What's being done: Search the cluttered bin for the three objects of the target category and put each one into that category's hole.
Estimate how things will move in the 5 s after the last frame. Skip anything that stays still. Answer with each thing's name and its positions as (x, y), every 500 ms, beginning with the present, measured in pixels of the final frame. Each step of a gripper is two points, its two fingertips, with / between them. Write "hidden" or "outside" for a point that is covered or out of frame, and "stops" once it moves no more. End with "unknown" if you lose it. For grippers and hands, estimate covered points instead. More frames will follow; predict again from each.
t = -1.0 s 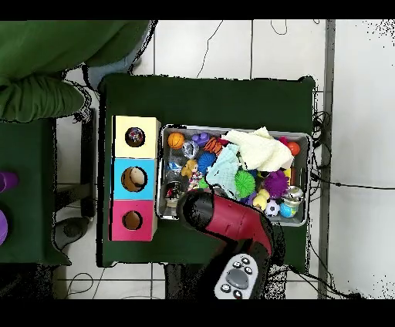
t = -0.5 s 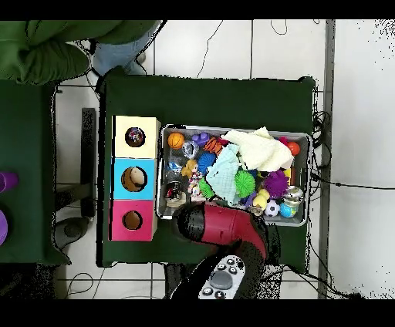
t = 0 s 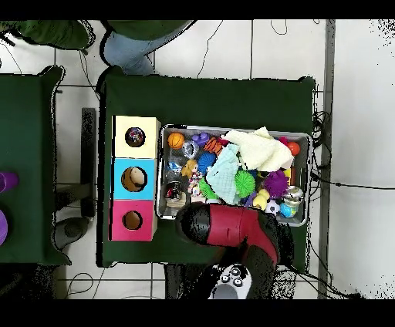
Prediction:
gripper: (246, 221)/(246, 221) (220, 201)/(220, 201) (203, 163)/(203, 163) (193, 155)/(194, 157) (180, 160)/(188, 169) (169, 180)/(178, 189) (183, 193)/(193, 200) (201, 182)/(212, 189) (205, 165)/(216, 171) (205, 168)/(215, 174) (207, 179)/(216, 186)

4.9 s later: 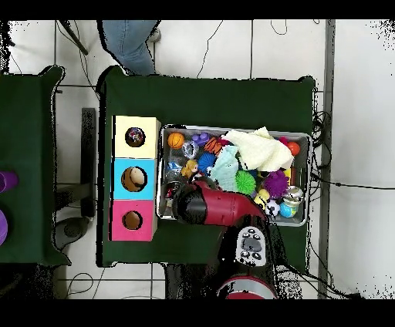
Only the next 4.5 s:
light blue cloth: (225, 174) (220, 177) (219, 178) (219, 179) (219, 179) (221, 179) (223, 178) (227, 176) (232, 174) (233, 173)
light green spiky toy: hidden hidden (209, 186) (209, 186) (209, 186) (209, 186) (211, 185) (214, 183) (219, 183) (222, 183)
gripper: (207, 173)/(217, 180) (203, 185)/(211, 193) (191, 190)/(199, 198) (179, 193)/(188, 201) (189, 192)/(198, 199) (192, 190)/(201, 197) (194, 186)/(204, 192) (206, 171)/(216, 176) (216, 171)/(226, 176) (218, 168)/(228, 173)

